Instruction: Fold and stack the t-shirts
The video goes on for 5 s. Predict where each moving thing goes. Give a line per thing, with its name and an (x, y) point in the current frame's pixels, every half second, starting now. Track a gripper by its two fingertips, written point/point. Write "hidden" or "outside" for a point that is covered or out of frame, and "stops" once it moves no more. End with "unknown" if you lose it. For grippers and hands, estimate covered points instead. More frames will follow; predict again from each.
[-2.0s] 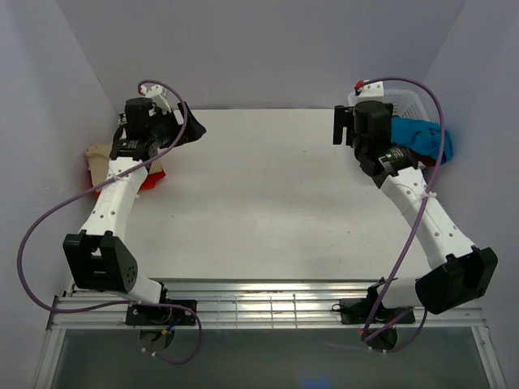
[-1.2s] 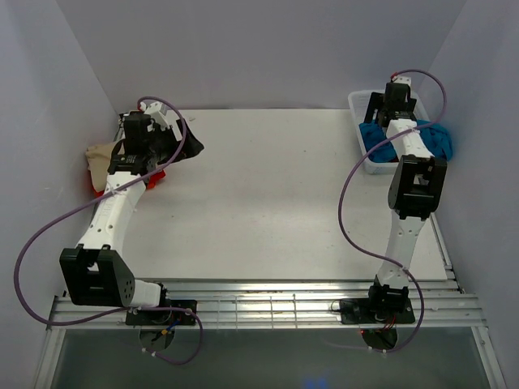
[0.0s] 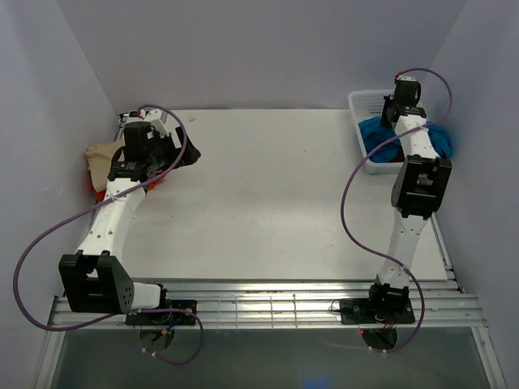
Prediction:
blue t-shirt: (404, 139) (306, 91) (275, 152) (293, 204) (294, 205) (294, 205) (294, 205) (292, 205) (271, 199) (253, 194) (246, 195)
robot's left gripper: (177, 158)/(199, 153) (183, 156)/(203, 151) (185, 157)/(204, 151) (248, 199)/(265, 199) (266, 226)/(281, 228) (266, 241)/(281, 243) (267, 245)/(278, 247) (273, 241)/(273, 241) (212, 185)/(212, 185) (204, 198)/(204, 198) (186, 180)/(186, 180)
robot's right gripper: (386, 121)/(387, 121) (331, 58)/(332, 57) (305, 139)/(312, 138) (306, 163)/(329, 160) (313, 187)/(337, 183) (313, 195)/(336, 192) (313, 197)/(336, 195) (313, 200)/(335, 198) (311, 199)/(333, 197) (290, 189)/(310, 185) (267, 172)/(280, 169)

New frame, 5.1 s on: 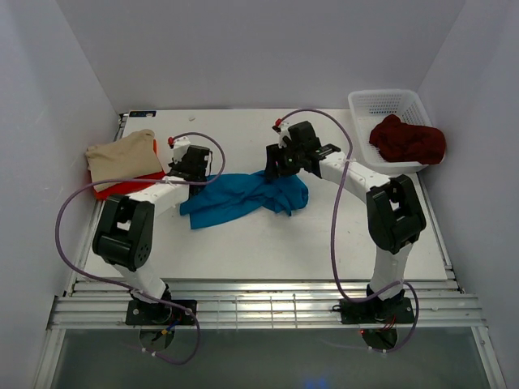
robot's left gripper: (183, 177)/(183, 177) (175, 172)/(193, 166) (178, 198)/(191, 194) (176, 208)/(190, 204) (182, 207)/(186, 205) (182, 207)/(186, 205) (181, 207)/(186, 205) (181, 207)/(186, 205) (181, 207)/(186, 205) (180, 207)/(186, 205) (171, 205)/(184, 200)
robot's right gripper: (265, 175)/(276, 172) (268, 183)/(279, 179) (287, 204)/(300, 199) (289, 209)/(303, 204) (293, 216)/(307, 212) (290, 212)/(304, 209) (288, 208)/(302, 204) (290, 205)/(301, 202) (291, 204)/(302, 201) (297, 202)/(298, 202) (299, 197)/(299, 197)

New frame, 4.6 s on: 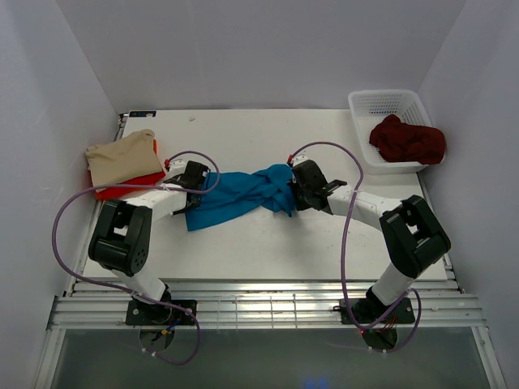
blue t-shirt: (240, 194) (241, 194) (241, 194) (240, 193) (242, 192) (246, 193) (249, 193) (248, 194) (246, 194) (258, 189) (269, 187)
robot's left gripper: (176, 208)/(186, 205) (174, 209)/(184, 205) (176, 209)/(184, 206) (175, 207)/(183, 203) (180, 201)/(180, 201) (184, 202)/(184, 202) (203, 209)/(203, 209) (195, 201)/(195, 201) (190, 191)/(190, 191) (179, 150)/(183, 148) (190, 194)/(201, 189)
robot's right gripper: (298, 202)/(298, 202) (299, 197)/(299, 196) (299, 194)/(300, 194) (301, 196)/(301, 196) (304, 198)/(304, 198) (304, 199)/(305, 199) (304, 199)/(305, 199) (304, 199)/(305, 199) (306, 188)/(306, 188) (332, 129)/(333, 129) (335, 143)/(335, 143)

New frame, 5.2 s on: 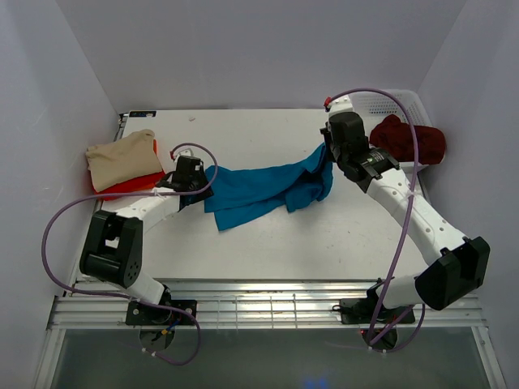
blue t-shirt: (269, 188) (269, 188) (270, 188) (270, 186) (267, 177) (268, 161) (297, 149) (287, 206) (285, 213) (283, 208) (282, 205)
robot's left gripper: (199, 196)/(210, 192) (201, 208)/(212, 203) (205, 211)/(216, 206) (209, 205)/(209, 205) (206, 175)/(206, 175) (194, 111)/(194, 111) (157, 81)/(157, 81) (170, 92)/(170, 92) (197, 192)/(197, 192) (201, 166)/(201, 166) (175, 141)/(188, 136)
robot's right gripper: (336, 144)/(337, 144) (336, 145)/(336, 145) (334, 146)/(335, 145) (334, 147)/(334, 147) (340, 130)/(341, 130) (358, 93)/(358, 93) (425, 69)/(426, 68) (421, 75)/(422, 74) (325, 154)/(325, 154) (320, 131)/(321, 131) (327, 132)/(340, 129)

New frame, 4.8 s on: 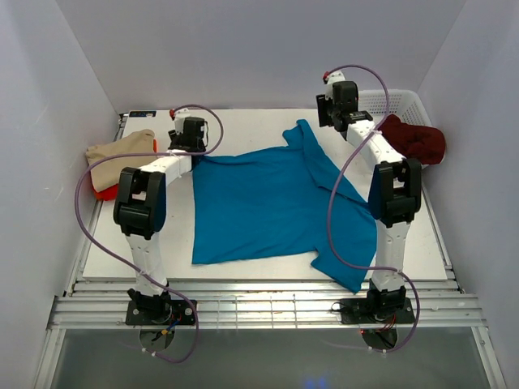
robot's left gripper: (183, 149)/(193, 145) (189, 147)/(201, 142) (221, 196)/(233, 193) (223, 205)/(235, 202) (217, 208)/(229, 205) (207, 212)/(219, 208) (205, 213)/(218, 209) (203, 212)/(217, 208) (205, 165)/(218, 162) (193, 189)/(206, 186) (178, 184)/(190, 180)
robot's right gripper: (323, 118)/(336, 115) (318, 150)/(332, 147) (315, 181)/(325, 178) (317, 184)/(320, 183) (325, 173)/(325, 173) (340, 162)/(341, 162) (353, 150)/(354, 150) (348, 154)/(361, 151) (332, 129)/(344, 126) (311, 143)/(321, 141) (295, 147)/(304, 145)

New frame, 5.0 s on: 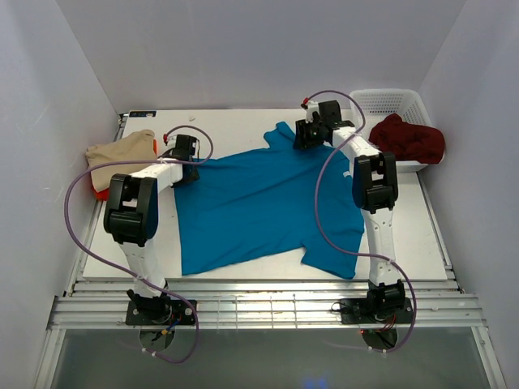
robot's left gripper: (177, 183)/(190, 180) (176, 177)/(188, 173) (175, 172)/(187, 167) (175, 150)/(187, 146) (169, 160)/(178, 156) (169, 159)/(179, 155) (169, 159)/(179, 155) (170, 158)/(180, 154) (171, 156)/(181, 152) (172, 157)/(181, 153) (167, 156)/(175, 153)
robot's right gripper: (294, 147)/(303, 145) (296, 143)/(306, 140) (299, 141)/(310, 139) (305, 128)/(317, 125) (300, 129)/(310, 126) (292, 137)/(302, 135) (291, 128)/(300, 126) (289, 131)/(298, 129) (290, 134)/(296, 132) (295, 134)/(296, 134) (300, 129)/(300, 129)

